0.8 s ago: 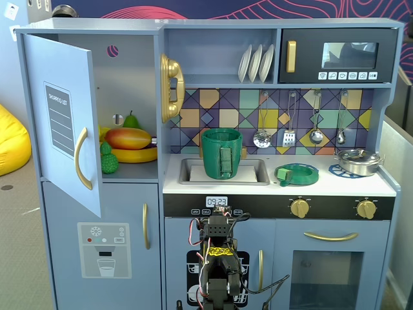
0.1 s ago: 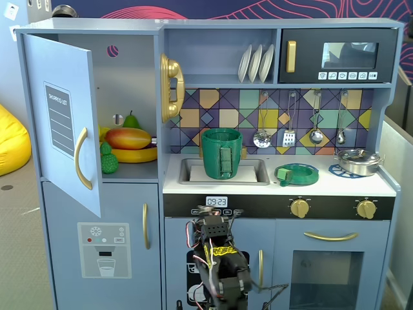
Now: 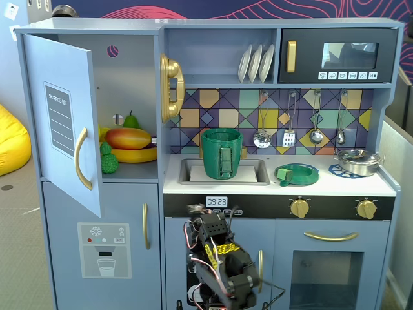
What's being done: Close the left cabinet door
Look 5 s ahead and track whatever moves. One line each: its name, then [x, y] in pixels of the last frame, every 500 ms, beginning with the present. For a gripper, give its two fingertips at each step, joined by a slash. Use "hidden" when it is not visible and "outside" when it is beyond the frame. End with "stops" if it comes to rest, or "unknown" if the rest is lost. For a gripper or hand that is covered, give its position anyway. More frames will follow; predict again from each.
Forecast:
blue cabinet door with shopping list: [64, 120] [64, 120] [64, 120] [64, 120] [64, 120] [70, 118] [84, 112] [92, 107] stops
gripper: [210, 277]/[209, 277] [151, 231]/[151, 231] [115, 194]/[115, 195] [84, 189]/[84, 189] [53, 185]/[53, 186] [63, 168]/[63, 168] [89, 154]/[88, 155] [121, 139]/[121, 139] [137, 130]/[136, 131] [171, 170]/[170, 170] [220, 233]/[220, 233]

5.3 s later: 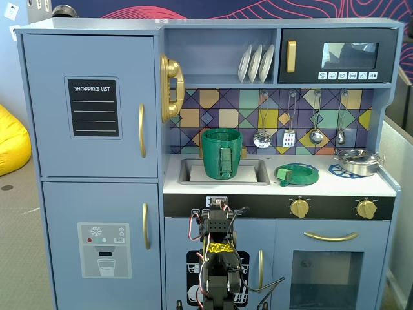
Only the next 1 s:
gripper: [227, 264]/[227, 264] [230, 282]/[229, 282] [231, 283]/[227, 282]

